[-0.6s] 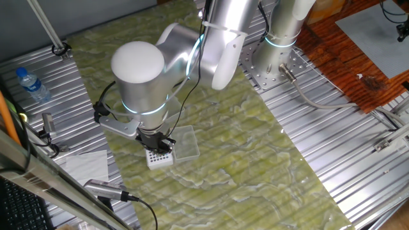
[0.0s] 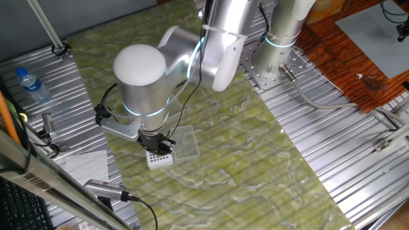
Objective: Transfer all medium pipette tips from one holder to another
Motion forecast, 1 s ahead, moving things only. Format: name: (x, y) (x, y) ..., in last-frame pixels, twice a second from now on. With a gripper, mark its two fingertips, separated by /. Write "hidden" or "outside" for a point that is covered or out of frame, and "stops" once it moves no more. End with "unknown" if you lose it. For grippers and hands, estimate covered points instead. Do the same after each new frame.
gripper: (158, 154)/(157, 153) (161, 155)/(153, 153) (167, 153)/(152, 146)

